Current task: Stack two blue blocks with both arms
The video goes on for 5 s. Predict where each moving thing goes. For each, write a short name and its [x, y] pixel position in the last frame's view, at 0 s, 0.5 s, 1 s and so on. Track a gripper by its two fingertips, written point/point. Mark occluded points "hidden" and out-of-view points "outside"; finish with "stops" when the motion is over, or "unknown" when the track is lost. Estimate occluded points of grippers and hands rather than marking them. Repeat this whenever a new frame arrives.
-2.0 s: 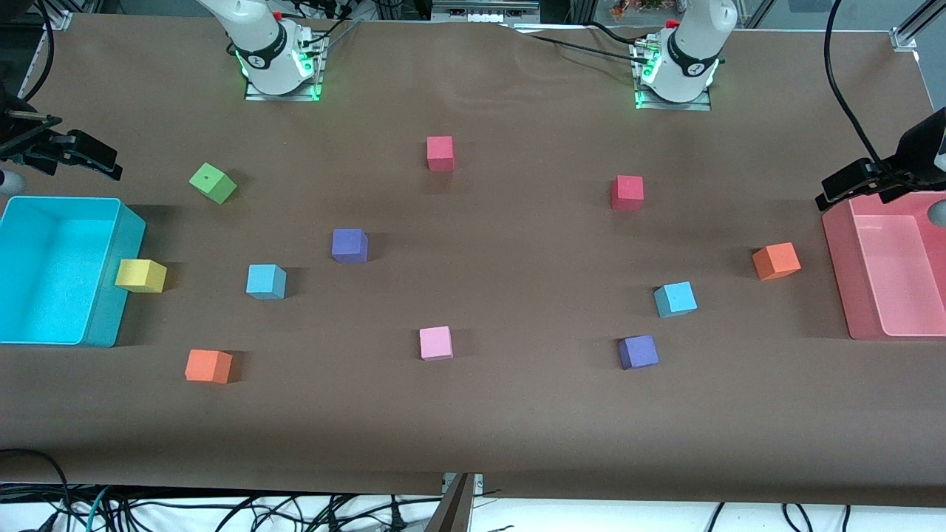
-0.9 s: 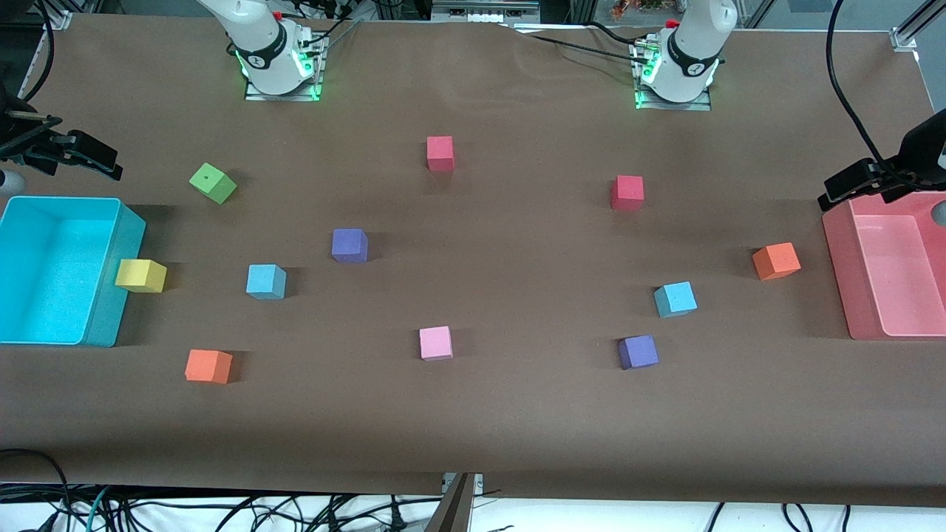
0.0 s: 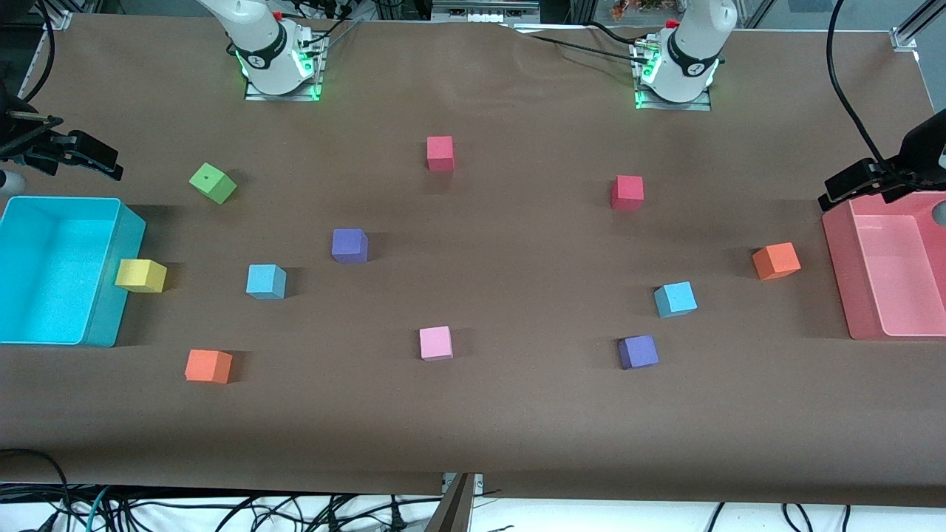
light blue block: [266, 281] [266, 281] [266, 281] [266, 281] [266, 281] [266, 281] [266, 281] [266, 281] [266, 281] [272, 281] [299, 276]
robot's right gripper: [59, 170]/[118, 175] [59, 170]/[118, 175] [59, 170]/[118, 175] [61, 171]/[120, 176] [94, 190]/[150, 192] [178, 240]/[226, 236] [216, 275]/[259, 271] [237, 282]/[276, 279] [244, 282]/[279, 279] [253, 283]/[276, 280] [293, 272]/[319, 270]

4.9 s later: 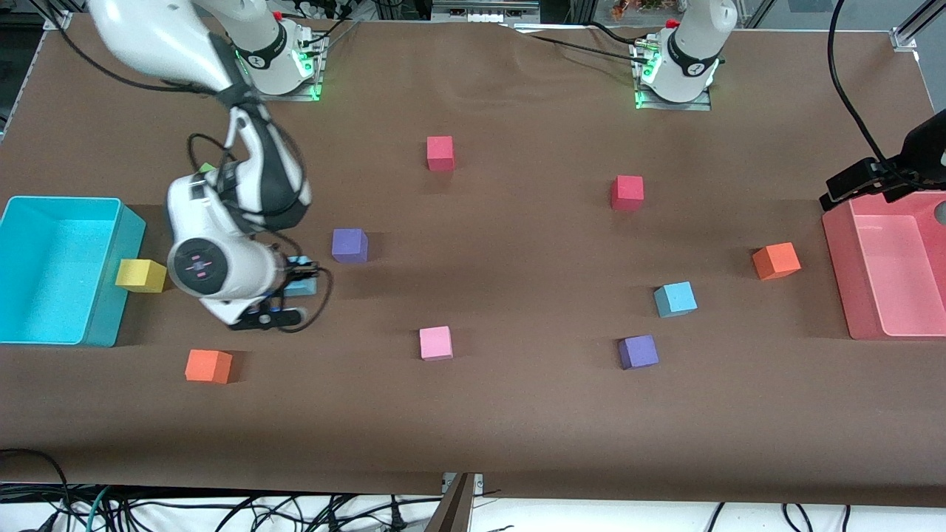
light blue block: [299, 276] hidden hidden hidden hidden hidden hidden [475, 248] stops
robot's left gripper: [824, 204]/[882, 196] [824, 204]/[882, 196] [824, 205]/[882, 196] [829, 203]/[888, 197] [837, 197]/[898, 196] [782, 225]/[837, 227] [704, 261]/[749, 257] [668, 286]/[710, 280] [659, 300]/[698, 293] [656, 304]/[693, 297] [661, 301]/[683, 299]
robot's right gripper: [281, 275]/[306, 273] [400, 244]/[425, 242] [458, 238]/[481, 236] [461, 244]/[483, 243] [456, 249]/[494, 246] [458, 253]/[498, 247] [455, 259]/[489, 232] [446, 258]/[465, 221] [443, 258]/[450, 219] stops

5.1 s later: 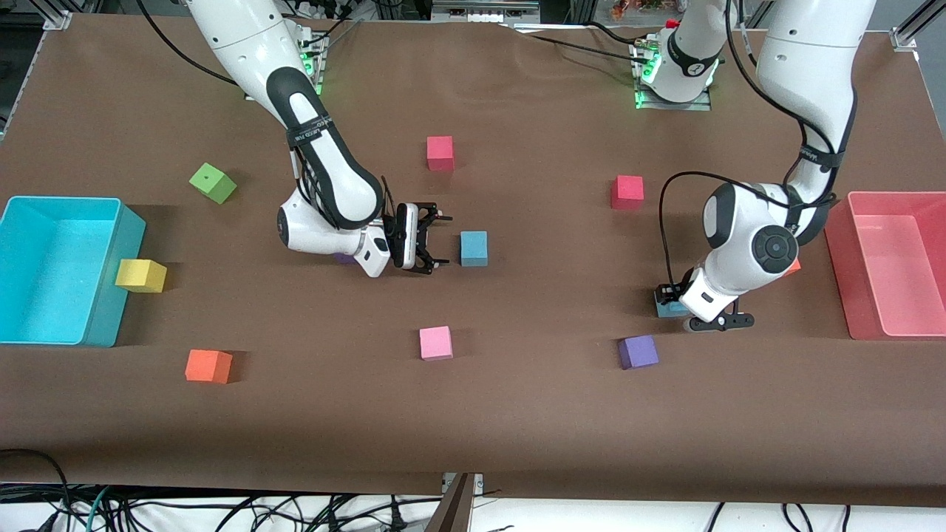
light blue block: [673, 300] [653, 273] [553, 239] [521, 238] [489, 236] [476, 236] hidden hidden hidden hidden [476, 241]
robot's left gripper: [663, 301]/[684, 299] [643, 269]/[668, 271] [537, 233]/[563, 235] [484, 234]/[509, 232] [464, 226]/[487, 221] [464, 231]/[486, 225] [463, 241]/[485, 236] [463, 241]/[485, 236] [450, 244]/[490, 236] [478, 245]/[522, 238] [624, 222]/[674, 217]
robot's right gripper: [446, 259]/[449, 221] [445, 260]/[448, 221] [444, 260]/[447, 221] [444, 260]/[447, 221] [446, 258]/[448, 219] [446, 257]/[447, 218] [446, 257]/[447, 218] [446, 257]/[447, 218] [446, 257]/[447, 218] [429, 261]/[429, 222] [350, 256]/[346, 213]

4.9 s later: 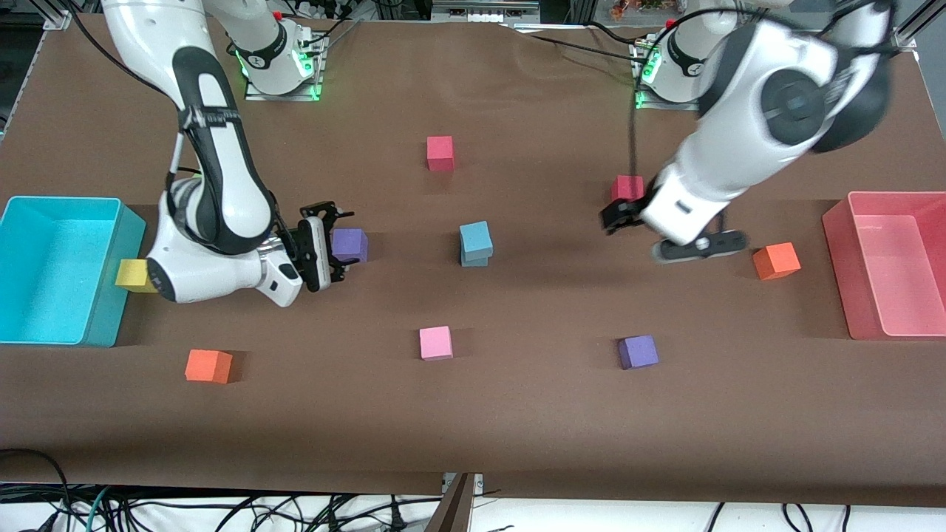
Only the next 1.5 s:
robot's left gripper: [606, 229]/[655, 223] [700, 182]/[756, 182] [739, 173]/[800, 171] [752, 179]/[813, 175]
robot's right gripper: [357, 258]/[352, 215] [278, 251]/[302, 214] [188, 240]/[240, 232] [67, 185]/[125, 187]

